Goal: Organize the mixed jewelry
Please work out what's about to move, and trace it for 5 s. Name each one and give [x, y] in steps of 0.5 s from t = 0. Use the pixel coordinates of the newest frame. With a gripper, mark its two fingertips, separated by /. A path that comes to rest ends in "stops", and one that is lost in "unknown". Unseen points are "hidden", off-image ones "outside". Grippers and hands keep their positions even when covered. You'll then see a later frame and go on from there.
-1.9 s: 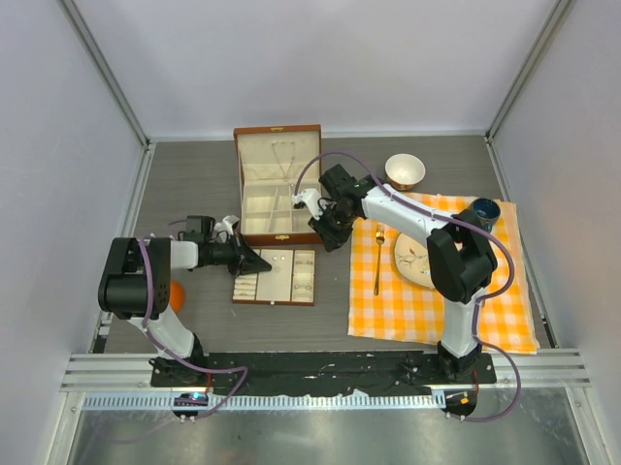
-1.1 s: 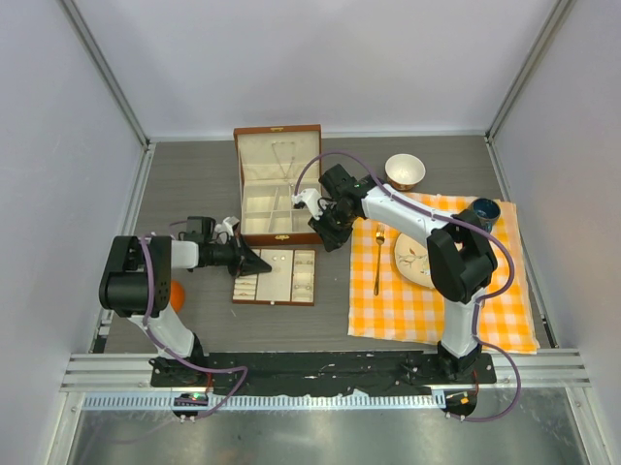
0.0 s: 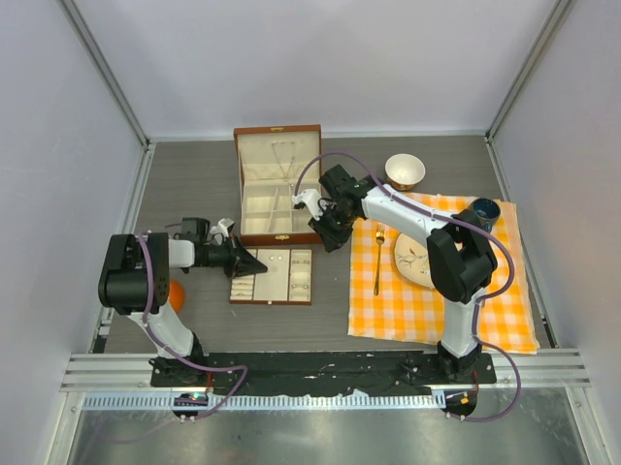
robot's left gripper: [265, 268]/[265, 268] [263, 269]/[266, 264] [260, 267]/[265, 260] [262, 263]/[266, 257] [271, 268]/[275, 264] [268, 269]/[272, 264] [265, 268]/[270, 264] [253, 254]/[257, 249] [238, 245]/[244, 240] [231, 242]/[239, 237] [230, 242]/[238, 237]
robot's right gripper: [328, 250]/[330, 248] [328, 250]/[330, 248] [328, 250]/[330, 248] [328, 250]/[330, 248] [329, 252]/[330, 249] [329, 250]/[330, 248] [319, 255]/[320, 252] [312, 273]/[312, 270] [301, 297]/[301, 293] [297, 310]/[297, 307] [296, 306]/[296, 303]

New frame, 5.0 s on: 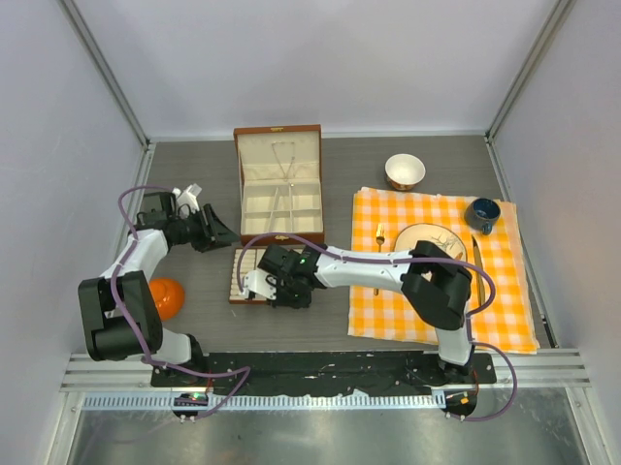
robot's left gripper: [230, 242]/[238, 237] [230, 242]/[237, 237] [229, 242]/[236, 237] [228, 242]/[235, 237] [227, 238]/[235, 233] [228, 239]/[235, 234] [228, 240]/[235, 234] [228, 241]/[235, 235] [228, 240]/[234, 235] [222, 234]/[228, 228] [218, 223]/[224, 217]
robot's right gripper: [296, 306]/[296, 303] [296, 308]/[296, 306] [295, 307]/[295, 307] [298, 304]/[298, 304] [294, 296]/[294, 294] [297, 302]/[297, 293] [297, 305]/[297, 296] [298, 305]/[297, 296] [297, 301]/[297, 301] [301, 300]/[301, 300] [305, 294]/[305, 294]

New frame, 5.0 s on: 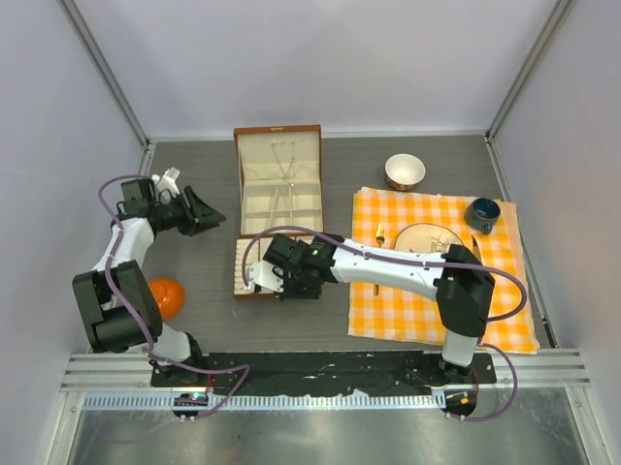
cream compartmented jewelry tray: [277, 266] [277, 224] [283, 204] [285, 202] [283, 203] stops
robot's left gripper: [218, 223]/[224, 217] [214, 213]/[220, 207] [211, 205]/[217, 198] stops
robot's right gripper: [305, 293]/[305, 293] [303, 253]/[303, 253] [308, 229]/[308, 229] [310, 224]/[310, 224] [308, 225]/[308, 225] stops

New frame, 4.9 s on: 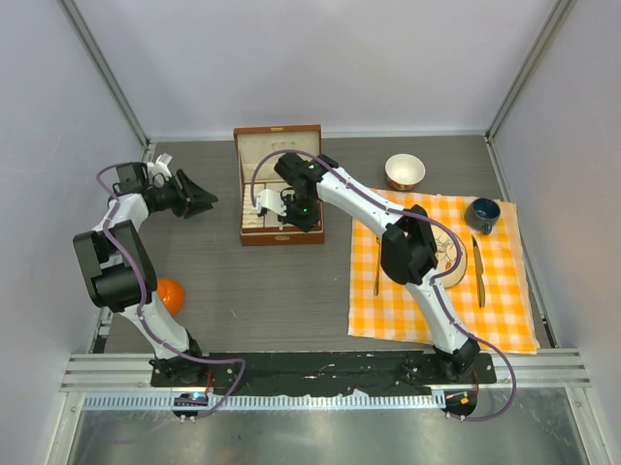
robot's right gripper: [306, 229]/[306, 229] [307, 229]/[307, 229] [307, 230]/[307, 226] [308, 234]/[308, 224] [307, 235]/[308, 228] [302, 224]/[303, 217] [317, 180]/[321, 173] [311, 175]/[318, 167] [309, 185]/[315, 176] [311, 185]/[314, 181] [312, 187]/[314, 183]

